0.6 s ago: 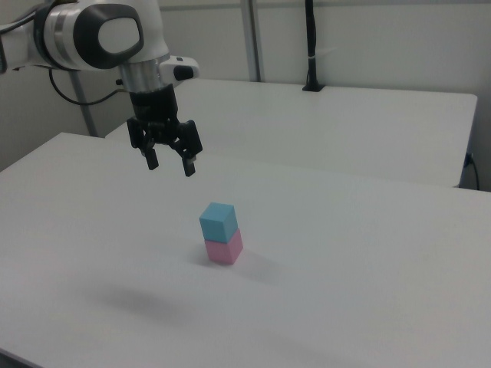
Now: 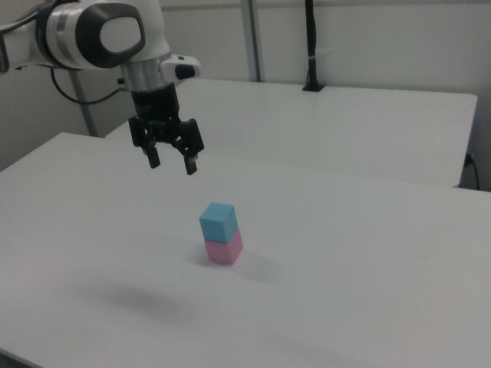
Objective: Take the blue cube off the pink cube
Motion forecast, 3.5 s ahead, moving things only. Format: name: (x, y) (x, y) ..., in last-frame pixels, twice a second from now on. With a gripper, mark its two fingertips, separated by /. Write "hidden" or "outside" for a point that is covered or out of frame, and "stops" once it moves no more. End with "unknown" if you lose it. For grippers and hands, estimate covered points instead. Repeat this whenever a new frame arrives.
blue cube: (219, 222) (219, 222) (219, 222) (209, 225) (169, 233) (130, 242) (98, 250) (100, 260)
gripper: (194, 173)/(160, 168) (219, 177)/(186, 174) (243, 204)/(210, 203) (239, 228)/(210, 229) (216, 209)/(194, 210) (136, 227)/(115, 228) (114, 260)/(94, 260) (121, 266)/(92, 265)

